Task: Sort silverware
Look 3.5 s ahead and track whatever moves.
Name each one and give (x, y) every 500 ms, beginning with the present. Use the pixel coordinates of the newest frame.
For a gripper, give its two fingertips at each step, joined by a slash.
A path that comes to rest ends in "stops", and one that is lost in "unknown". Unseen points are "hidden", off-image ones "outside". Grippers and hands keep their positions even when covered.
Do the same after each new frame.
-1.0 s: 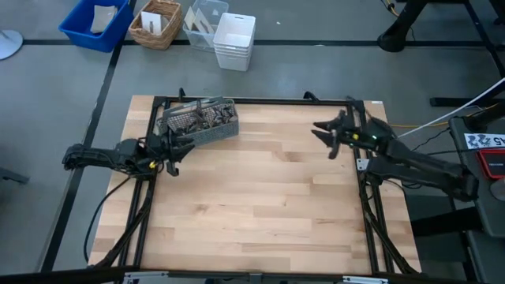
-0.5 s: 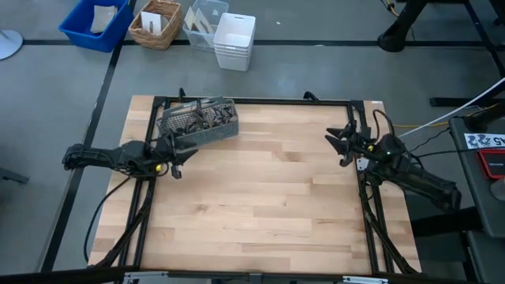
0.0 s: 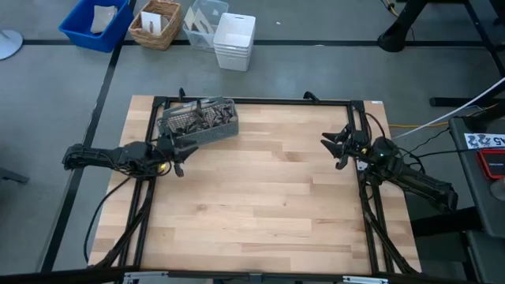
robot's right gripper: (320, 141)/(322, 135) (319, 147)/(319, 141) (318, 151)/(318, 144) (318, 152)/(318, 145) (317, 154)/(317, 148) (317, 159)/(317, 153) stops

